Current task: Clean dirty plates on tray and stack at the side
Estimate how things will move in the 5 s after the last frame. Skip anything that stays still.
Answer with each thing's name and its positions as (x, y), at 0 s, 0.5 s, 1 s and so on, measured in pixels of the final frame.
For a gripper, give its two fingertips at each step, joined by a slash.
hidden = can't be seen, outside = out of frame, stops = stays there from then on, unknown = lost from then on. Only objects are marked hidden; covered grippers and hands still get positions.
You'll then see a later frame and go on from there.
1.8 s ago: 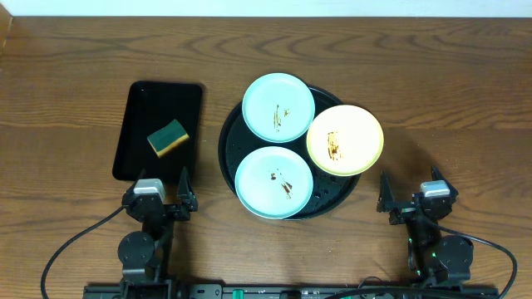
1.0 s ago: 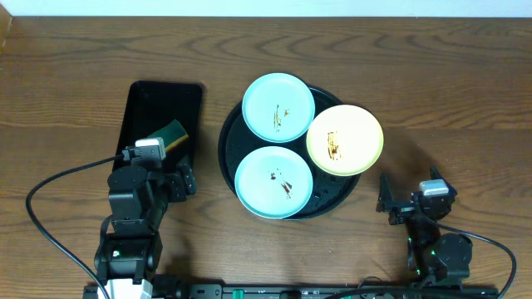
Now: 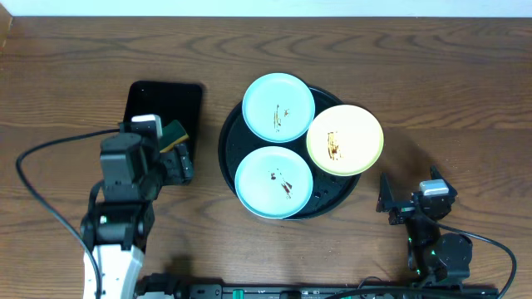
robot's left gripper: (146, 150)/(184, 146) (152, 152)/(188, 147) (148, 159)/(186, 152) (152, 145)/(189, 138) (153, 143)/(190, 137) (153, 145)/(190, 138) (153, 144)/(190, 137) (153, 140)/(190, 133) (154, 135)/(191, 128) (150, 128)/(184, 123) (157, 135)/(174, 130)
robot's right gripper: (383, 172)/(429, 167) (383, 172)/(429, 167) (383, 172)/(429, 167) (383, 172)/(429, 167) (383, 172)/(429, 167) (383, 172)/(429, 167) (382, 172)/(428, 167) (374, 179)/(414, 174) (369, 154)/(410, 155) (356, 153)/(394, 161) (356, 158)/(393, 162)

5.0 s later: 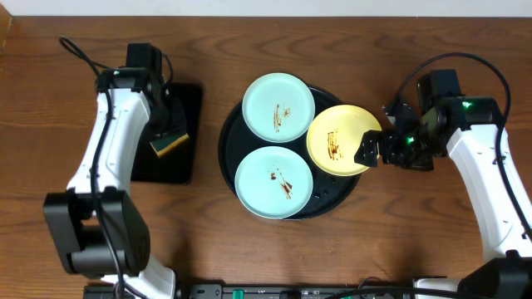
robot's left gripper: (157, 135)/(174, 130) (129, 147)/(150, 131) (154, 124)/(183, 121) (151, 118)/(186, 125) (126, 121)/(161, 129) (144, 115)/(171, 134) (153, 125)/(176, 142) (155, 125)/(177, 145) (160, 132)/(176, 156) (167, 129)/(173, 140) (169, 126)/(179, 142)
robot's right gripper: (356, 158)/(393, 162) (356, 159)/(393, 161) (356, 160)/(393, 161) (356, 163)/(393, 163) (357, 167)/(394, 168) (357, 168)/(394, 169) (357, 172)/(395, 173) (358, 174)/(395, 176) (358, 177)/(395, 179) stops

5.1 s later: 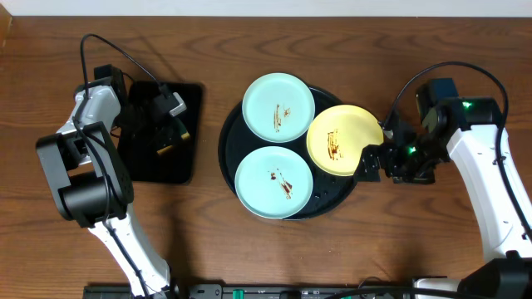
green and yellow sponge: (169, 138) (167, 135) (161, 119) (161, 120) (161, 121) (160, 124) (158, 128) stops
robot's left gripper: (169, 126)/(179, 141) (173, 133)/(174, 134) (162, 112)/(163, 113) (134, 113)/(136, 113) (164, 114)/(166, 114) (155, 129)/(163, 128) (147, 133)/(173, 131) (143, 130)/(173, 127) (129, 137)/(158, 131) (142, 137)/(165, 133) (143, 141)/(170, 136)

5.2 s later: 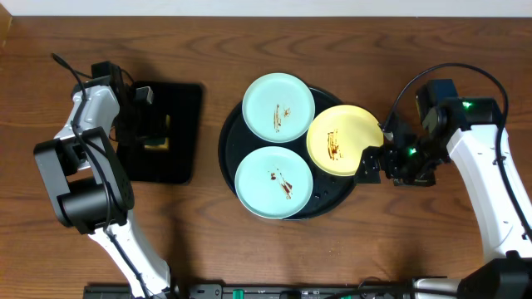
green and yellow sponge: (157, 132) (159, 132) (168, 131) (169, 132) (170, 134) (170, 135) (170, 135) stops
robot's left gripper: (145, 139)/(167, 135) (153, 136)/(169, 134) (169, 136)/(170, 136) (168, 137)/(170, 137) (169, 139)/(170, 139) (169, 139)/(171, 139) (169, 139)/(171, 139) stops
robot's right gripper: (356, 179)/(393, 182) (356, 178)/(393, 181) (358, 169)/(396, 171) (361, 178)/(400, 184) (328, 192)/(363, 188) (313, 189)/(348, 181) (282, 181)/(315, 163) (288, 183)/(314, 171) (293, 188)/(308, 181) (293, 183)/(308, 178) (297, 178)/(306, 175)

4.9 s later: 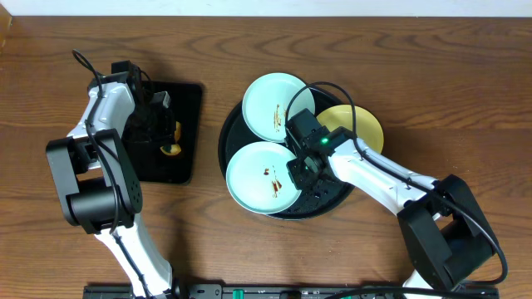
green and yellow sponge: (171, 139) (171, 139) (171, 139) (175, 127) (203, 124) (245, 132) (264, 158) (281, 167) (288, 169) (289, 167) (293, 172)
robot's left gripper: (170, 143)/(171, 143) (170, 143)/(172, 143) (170, 144)/(172, 143) (174, 131)/(176, 131) (188, 128)/(190, 128) (245, 137)/(246, 137) (262, 166)/(264, 166) (283, 170)/(285, 170) (289, 174)/(290, 174) (289, 175)/(290, 174) (296, 175)/(297, 175)
robot's right gripper: (297, 179)/(306, 176) (297, 175)/(303, 174) (300, 177)/(300, 177) (300, 177)/(300, 177) (305, 173)/(305, 173) (308, 171)/(308, 171) stops

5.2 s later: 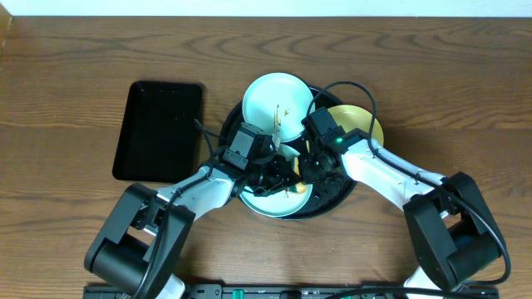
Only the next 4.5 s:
green and yellow sponge: (296, 175) (298, 179) (276, 181) (272, 183) (268, 185) (266, 186) (265, 185) (263, 185) (257, 186) (242, 183)
light blue plate with red stains: (274, 180) (274, 180) (270, 176) (267, 177) (263, 178) (261, 178) (259, 178) (258, 177) stops
light blue plate with brown streaks: (278, 107) (278, 107) (276, 104) (270, 105) (264, 106) (260, 107) (258, 106) (256, 105) stops
yellow plate: (345, 140) (345, 140) (342, 139) (337, 138) (331, 137) (329, 133) (329, 126) (329, 120) stops
round black tray: (290, 151) (290, 151) (288, 151) (284, 152) (279, 153) (276, 153) (275, 152) (273, 151) stops
robot's left gripper: (297, 179)/(298, 178) (297, 184)/(298, 183) (274, 188)/(275, 187) (265, 193)/(267, 192) (262, 194)/(263, 193) (262, 192)/(266, 190) (262, 192)/(265, 189) (261, 191)/(262, 190) (251, 195)/(252, 194) (236, 189)/(237, 188)
robot's right gripper: (310, 175)/(310, 175) (310, 176)/(310, 176) (308, 176)/(308, 176) (304, 177)/(304, 177) (301, 178)/(301, 178) (296, 177)/(316, 175) (288, 178)/(301, 176) (294, 177)/(294, 177) stops

